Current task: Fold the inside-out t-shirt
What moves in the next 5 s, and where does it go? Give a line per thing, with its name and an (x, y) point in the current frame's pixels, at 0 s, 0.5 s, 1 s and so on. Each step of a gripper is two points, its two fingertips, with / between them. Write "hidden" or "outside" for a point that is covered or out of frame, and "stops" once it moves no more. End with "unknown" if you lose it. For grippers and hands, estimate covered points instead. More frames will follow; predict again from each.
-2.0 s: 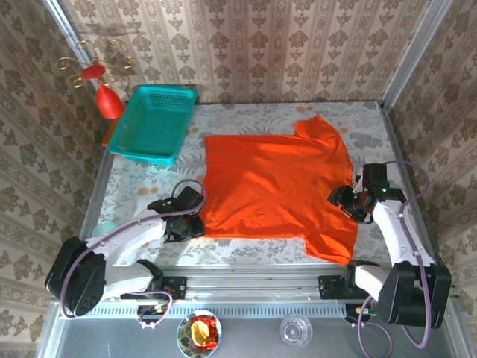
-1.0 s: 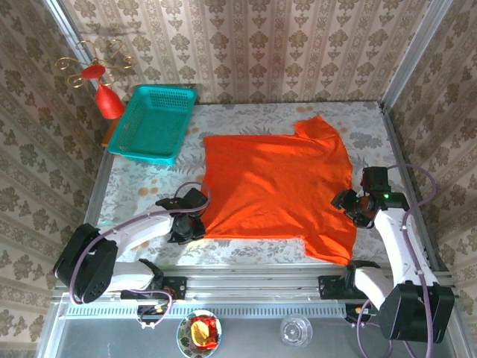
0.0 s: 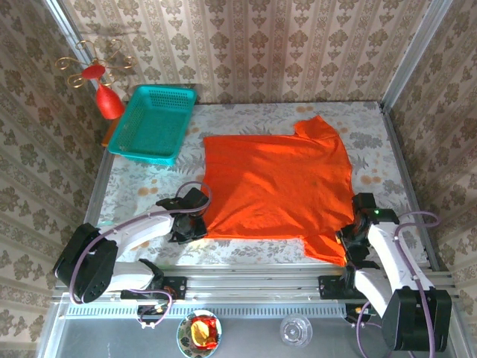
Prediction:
orange t-shirt: (282, 189) (282, 189) (282, 189) (281, 189) (280, 189) (279, 189) (279, 189) (279, 186) (279, 181) stops
robot's left gripper: (196, 236)/(198, 236) (196, 236)/(198, 236) (196, 233)/(198, 233) (195, 232)/(197, 232) (191, 232)/(193, 231) (189, 231)/(191, 230) (189, 231)/(191, 230) (191, 222)/(193, 221) (191, 200)/(193, 199) (193, 190)/(196, 190) (194, 191)/(197, 191)
robot's right gripper: (340, 244)/(346, 258) (342, 249)/(342, 251) (343, 239)/(344, 242) (316, 233)/(324, 238) (305, 254)/(321, 254) (299, 256)/(313, 253) (303, 254)/(305, 254) (312, 236)/(312, 236) (311, 211)/(311, 211) (309, 201)/(309, 201) (308, 199)/(308, 199)

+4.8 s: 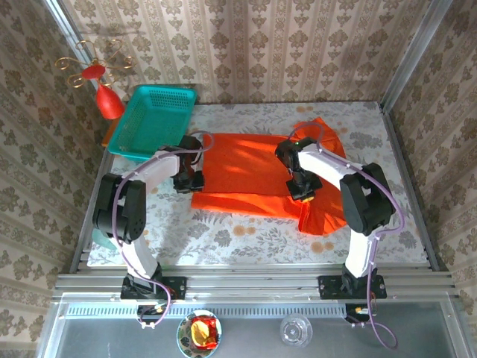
robot's left gripper: (194, 191)/(197, 191) (193, 189)/(199, 188) (197, 178)/(204, 178) (199, 190)/(207, 190) (201, 201)/(204, 201) (198, 204)/(200, 204) (198, 204)/(200, 204) (198, 204)/(201, 204) (196, 194)/(201, 194) stops
robot's right gripper: (308, 200)/(308, 200) (305, 197)/(314, 193) (302, 226)/(316, 220) (301, 236)/(306, 233) (322, 211)/(322, 211) (334, 187)/(334, 187) (336, 178)/(336, 178) (336, 175)/(336, 175) (326, 169)/(336, 168) (298, 184)/(299, 184) (299, 179)/(301, 180)

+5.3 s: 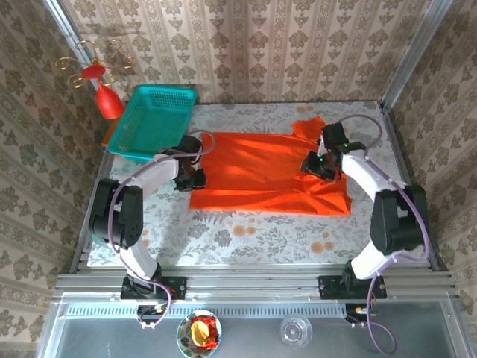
robot's left gripper: (196, 188)/(200, 187) (192, 188)/(199, 187) (193, 191)/(199, 190) (194, 187)/(195, 187) (192, 183)/(196, 183) (201, 188)/(202, 188) (200, 203)/(200, 203) stops
robot's right gripper: (304, 170)/(310, 173) (322, 193)/(333, 202) (332, 206)/(342, 216) (335, 208)/(343, 217) (335, 208)/(343, 217) (331, 187)/(340, 194) (331, 179)/(340, 182) (333, 179)/(333, 179) (334, 170)/(343, 172) (331, 184)/(341, 190) (337, 192)/(346, 201)

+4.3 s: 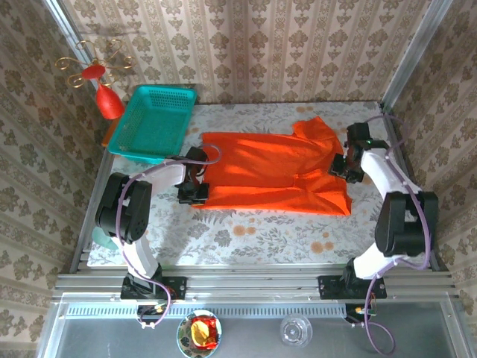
orange t-shirt: (274, 170) (274, 170) (274, 170) (274, 172) (274, 184) (274, 200) (274, 206) stops
robot's left gripper: (200, 203)/(200, 203) (200, 204)/(200, 204) (201, 201)/(202, 201) (207, 193)/(208, 193) (203, 208)/(204, 207) (203, 230)/(204, 230) (199, 223)/(201, 223) (195, 190)/(197, 189) stops
robot's right gripper: (333, 174)/(343, 177) (335, 191)/(344, 200) (338, 186)/(348, 194) (325, 187)/(334, 197) (328, 202)/(337, 212) (331, 220)/(339, 230) (336, 209)/(344, 218) (328, 168)/(338, 172) (319, 149)/(327, 149) (315, 140)/(322, 140) (316, 143)/(316, 143)

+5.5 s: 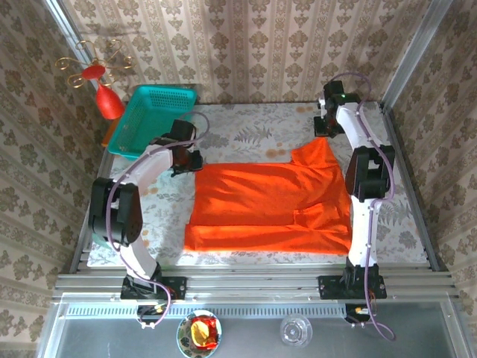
robot's left gripper: (194, 167)/(198, 166) (192, 161)/(200, 161) (194, 166)/(200, 166) (196, 166)/(201, 167) (194, 162)/(199, 162) (198, 165)/(204, 165) (202, 164)/(203, 164) (199, 151)/(199, 151) (195, 169)/(195, 169) (195, 183)/(195, 183) (194, 196)/(195, 195)
robot's right gripper: (323, 135)/(323, 135) (327, 138)/(327, 138) (332, 138)/(332, 138) (333, 138)/(333, 138) (334, 136)/(334, 136) (334, 136)/(334, 136) (334, 136)/(334, 136) (346, 134)/(346, 134) (349, 168)/(349, 168) (351, 195)/(351, 195) (347, 210)/(347, 210)

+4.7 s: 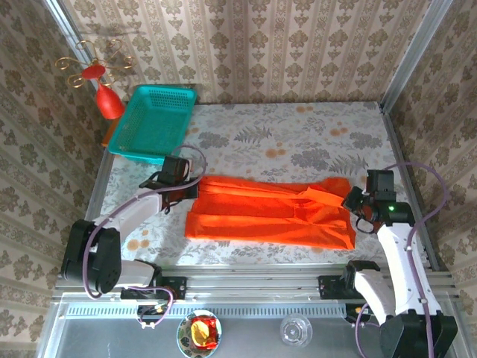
robot's left gripper: (194, 187)/(195, 187) (192, 198)/(196, 198) (187, 197)/(194, 196) (192, 193)/(201, 193) (196, 202)/(197, 202) (197, 204)/(197, 204) (195, 203)/(198, 202) (191, 189)/(197, 188) (205, 175)/(212, 177) (204, 178)/(211, 180) (204, 181)/(207, 182)
robot's right gripper: (352, 201)/(352, 201) (346, 218)/(346, 218) (346, 219)/(350, 225) (322, 212)/(331, 217) (307, 207)/(320, 209) (302, 207)/(313, 206) (294, 225)/(304, 224) (300, 230)/(304, 230) (307, 200)/(316, 202) (301, 195)/(311, 197) (305, 193)/(314, 196)

